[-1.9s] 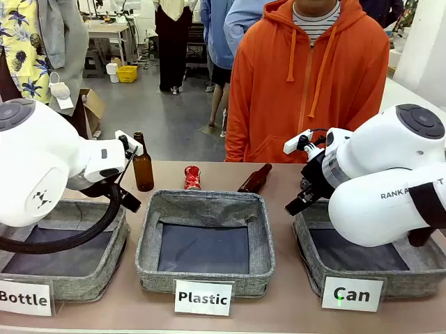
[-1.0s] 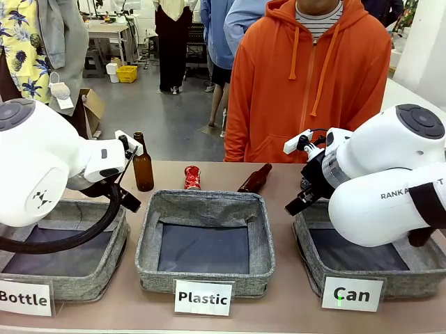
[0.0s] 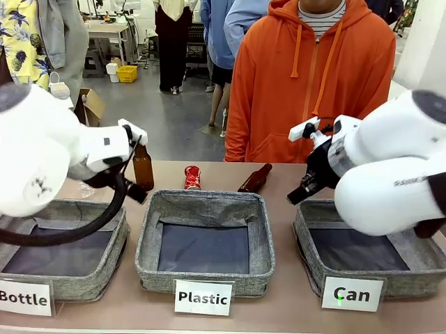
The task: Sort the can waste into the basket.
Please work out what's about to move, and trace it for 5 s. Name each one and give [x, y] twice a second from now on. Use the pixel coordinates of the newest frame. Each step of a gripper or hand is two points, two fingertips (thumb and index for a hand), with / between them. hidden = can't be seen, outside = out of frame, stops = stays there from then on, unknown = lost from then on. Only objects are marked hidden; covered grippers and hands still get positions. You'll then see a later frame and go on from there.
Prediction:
brown glass bottle: [143, 166] [143, 166] [143, 166] [143, 166] [143, 165] [142, 159] [141, 154] [115, 124] [86, 185] [95, 225] [93, 234]
left gripper: [144, 200]/[122, 182] [54, 170]/[60, 149] [0, 152]/[22, 129] outside outside outside outside outside outside outside outside
right gripper: [290, 200]/[309, 181] [365, 178]/[368, 155] [410, 164]/[403, 140] outside outside outside outside [372, 168]/[384, 154] [352, 167]/[360, 152] [335, 168]/[340, 152] [325, 177]/[329, 161]
hand on the left: outside outside outside [216, 139]/[209, 140] [175, 124]/[162, 123] [167, 141]/[152, 142] [158, 158]/[142, 162] [132, 139]/[116, 146] [103, 170]/[77, 167] [109, 210]/[82, 204] [111, 212]/[86, 209]

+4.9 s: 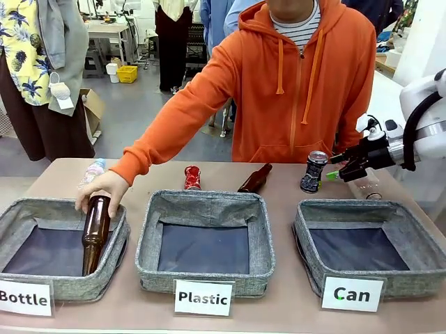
brown glass bottle: [95, 232] [85, 244] [70, 243] [71, 243] [76, 243] stops
dented black can: [314, 172] [314, 172] [314, 172] [314, 172] [319, 164] [340, 151] [384, 173] [404, 200] [399, 213] [375, 243] [364, 261]
large clear plastic bottle: [358, 175] [358, 175] [358, 175] [358, 175] [358, 175] [358, 175] [358, 175] [359, 175] [360, 175] [345, 172] [303, 155]
right gripper: [326, 176]/[330, 160] [318, 179]/[323, 163] [309, 177]/[317, 163] [305, 174]/[312, 166] [310, 166]/[314, 159] [326, 152]/[333, 145] [374, 182]/[375, 168] [402, 215]/[396, 197] [403, 224]/[387, 201] [401, 224]/[379, 198] [386, 202]/[366, 186]
hand on the left: [111, 216]/[85, 212] [107, 195]/[88, 197] [161, 115]/[153, 119] [201, 151]/[193, 150] outside outside outside outside outside outside outside
hand on the right: outside outside outside outside outside outside outside [341, 154]/[367, 159] [342, 166]/[369, 170] [329, 166]/[352, 170] [294, 142]/[311, 145]

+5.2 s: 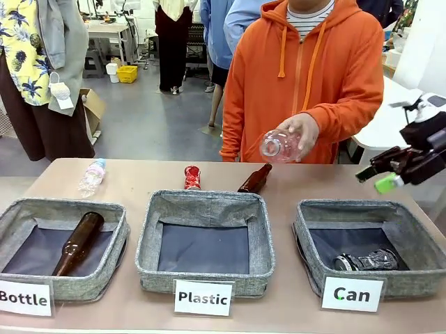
large clear plastic bottle: [282, 145] [226, 196] [211, 246] [204, 246] [200, 249] stops
left gripper: outside outside outside outside outside outside outside [43, 182]/[85, 156] [53, 175]/[94, 151] [111, 150]/[153, 140] outside
right gripper: [377, 189]/[358, 179] [421, 143]/[437, 131] outside outside outside outside outside outside outside outside outside
hand on the left: outside outside outside outside outside outside outside outside outside [169, 133]/[156, 141] [135, 154]/[113, 154]
hand on the right: [277, 129]/[292, 131] [225, 177]/[235, 196] [197, 212]/[204, 229] [232, 155]/[237, 166] [284, 120]/[288, 126] [305, 135]/[309, 140] outside outside outside outside outside

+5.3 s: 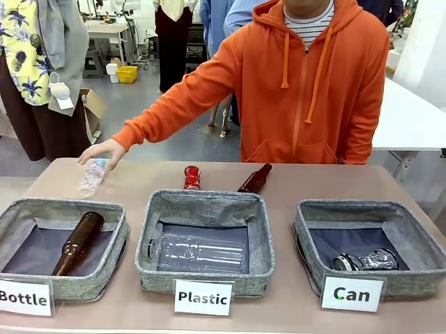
small plastic bottle with blue cap: [92, 178] [94, 178] [111, 149] [159, 127] [198, 192] [209, 225] [204, 230] stops
left gripper: outside outside outside [0, 153]/[28, 130] outside [0, 152]/[21, 127] [23, 150]/[50, 128] [52, 149]/[87, 130] [78, 150]/[118, 134] [118, 159]/[156, 149] [152, 167]/[188, 160]
hand on the left: [109, 170]/[82, 164] [106, 181]/[83, 175] [123, 157]/[99, 147] [174, 122]/[146, 132] [205, 176]/[185, 184] [218, 183]/[208, 190] [235, 151]/[230, 156] outside outside outside [245, 164]/[238, 168]

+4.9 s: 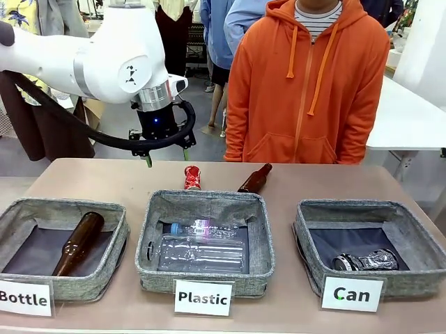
brown glass bottle: [254, 181] [254, 181] [254, 181] [254, 181] [242, 168] [196, 180] [134, 215] [96, 237] stops
left gripper: [151, 167]/[187, 160] [153, 161]/[189, 153] [153, 151]/[188, 141] outside [2, 152]/[22, 114] outside outside outside outside outside [41, 131]/[59, 103]
hand on the left: outside [256, 157]/[245, 165] [274, 146]/[259, 159] [271, 176]/[262, 182] [256, 165]/[239, 171] [213, 171]/[188, 180] [152, 204]/[127, 214] [115, 224]/[90, 234] [112, 217]/[92, 223] [160, 168]/[151, 172] [235, 143]/[229, 149]

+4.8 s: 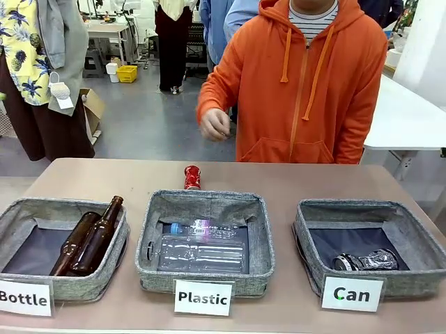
left gripper: [0, 125]/[5, 97] [103, 138]/[140, 112] [157, 158]/[191, 146] [174, 169]/[208, 163] [181, 169]/[214, 165] [181, 169]/[214, 170] [179, 173]/[211, 177] [176, 180]/[207, 184] [179, 185]/[207, 187] [181, 181]/[203, 180] [183, 176]/[199, 173]
hand on the left: [229, 131]/[224, 137] [244, 160]/[237, 166] outside outside outside outside outside outside outside outside outside

